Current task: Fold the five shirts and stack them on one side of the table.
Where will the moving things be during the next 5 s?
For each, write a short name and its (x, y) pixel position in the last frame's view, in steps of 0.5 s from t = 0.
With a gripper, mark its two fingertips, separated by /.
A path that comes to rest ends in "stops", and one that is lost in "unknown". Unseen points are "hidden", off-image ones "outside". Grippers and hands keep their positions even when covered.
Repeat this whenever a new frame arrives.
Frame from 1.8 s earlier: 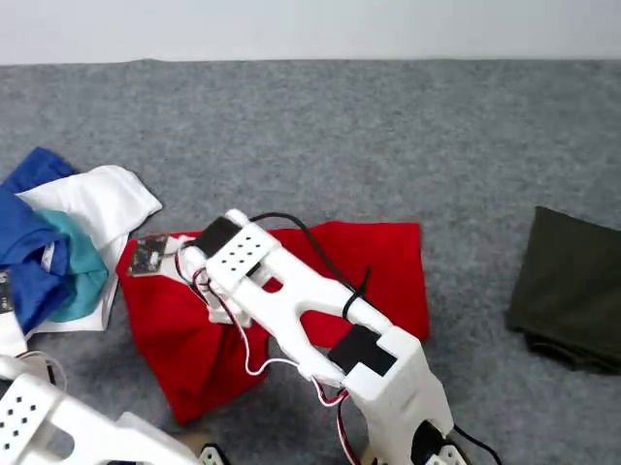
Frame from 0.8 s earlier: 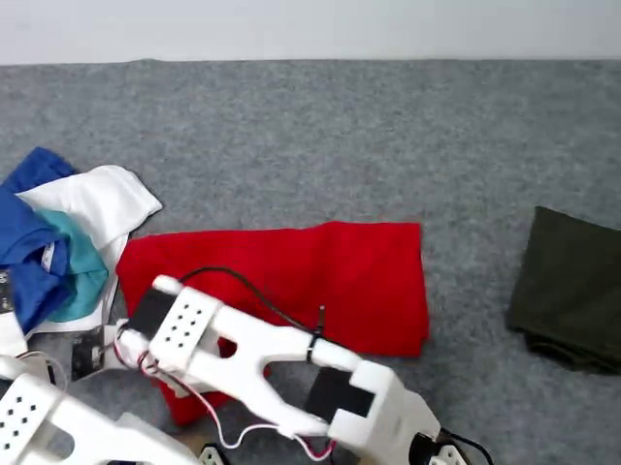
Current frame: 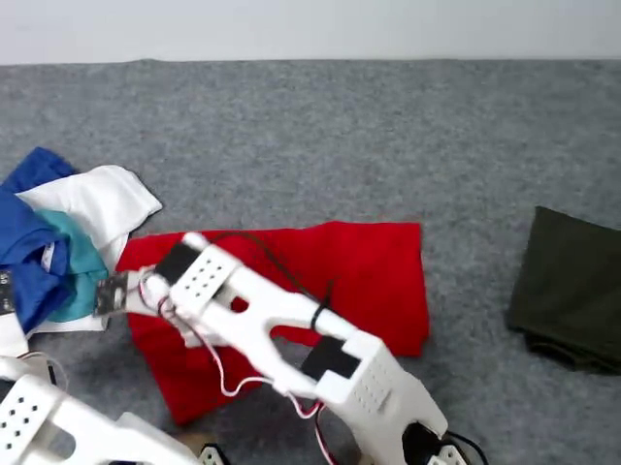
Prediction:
right gripper: (217, 330)/(221, 325) (221, 294)/(225, 290) (224, 258)/(229, 254) (220, 257)/(231, 246) (211, 280)/(224, 264) (200, 283)/(212, 268) (190, 266)/(199, 256) (189, 251)/(196, 244) (233, 250)/(245, 238) (318, 246)/(332, 236) (388, 241)/(401, 234)

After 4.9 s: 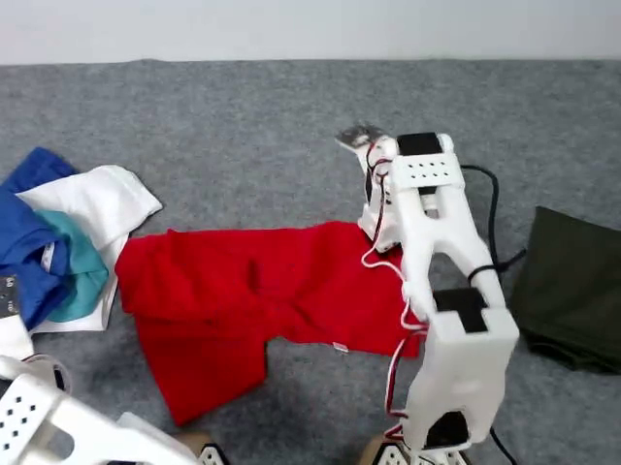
red shirt: (264, 301) (266, 299) (269, 296) (274, 293) (278, 289) stops
right gripper: (386, 242)/(402, 234) (393, 237)/(398, 234) (406, 228)/(410, 225) (396, 230)/(405, 226) (387, 232)/(399, 227) (377, 234)/(393, 228) (340, 258)/(354, 251) (303, 282)/(315, 274) (278, 298)/(289, 290) (293, 284)/(306, 274) (275, 349)/(286, 332)

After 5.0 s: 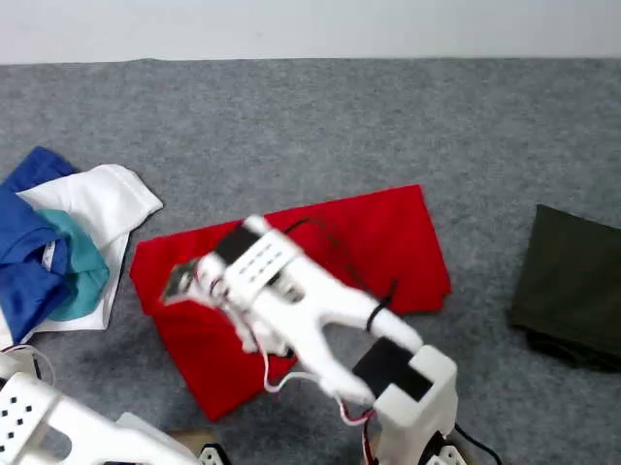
red shirt: (282, 286) (282, 286) (284, 288) (293, 272) (297, 265) stops
right gripper: (275, 349)/(286, 332) (231, 397)/(240, 381) (229, 386)/(233, 381) (231, 320)/(235, 315) (243, 279)/(247, 274) (249, 267)/(256, 260) (235, 277)/(246, 263) (227, 289)/(237, 277) (245, 252)/(251, 246) (260, 266)/(268, 259) (275, 239)/(286, 230)

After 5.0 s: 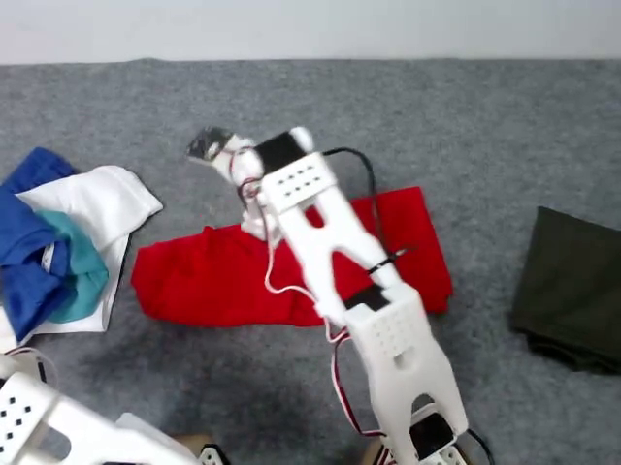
red shirt: (299, 264) (299, 264) (299, 262) (300, 260) (302, 258) (301, 258) (302, 259) (320, 259) (375, 255) (350, 256) (312, 259)
left gripper: (35, 370)/(25, 370) (34, 369)/(24, 369) (35, 370)/(25, 370) (35, 370)/(25, 370) (35, 370)/(25, 370) (44, 364)/(35, 364) stops
right gripper: (275, 239)/(286, 230) (355, 229)/(368, 221) (389, 220)/(399, 214) (394, 213)/(400, 210) (414, 221)/(422, 218) (398, 228)/(411, 225) (397, 231)/(408, 228) (425, 228)/(430, 227) (480, 219)/(485, 219) (404, 211)/(408, 208) (303, 241)/(308, 237)

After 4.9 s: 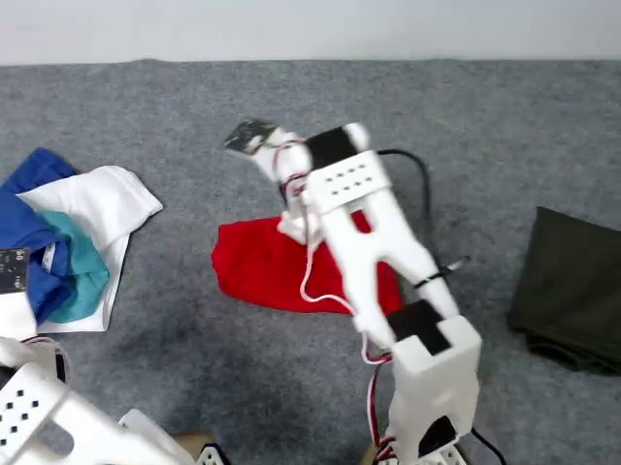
red shirt: (314, 260) (305, 259) (294, 257) stops
right gripper: (310, 239)/(315, 235) (272, 249)/(277, 245) (248, 251)/(253, 247) (242, 257)/(254, 244) (296, 233)/(309, 223) (301, 251)/(313, 241) (230, 280)/(242, 266) (285, 245)/(297, 233) (296, 247)/(308, 237) (299, 228)/(310, 219) (303, 244)/(313, 235)

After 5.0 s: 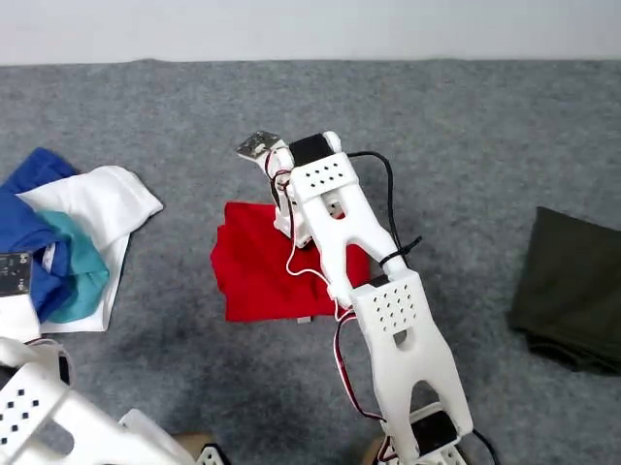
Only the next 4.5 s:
right gripper: (303, 244)/(313, 235) (278, 251)/(290, 239) (239, 293)/(251, 280) (278, 263)/(291, 251) (270, 262)/(282, 250) (248, 269)/(260, 257) (244, 259)/(253, 250) (266, 246)/(277, 238) (295, 232)/(310, 225) (333, 234)/(348, 228)

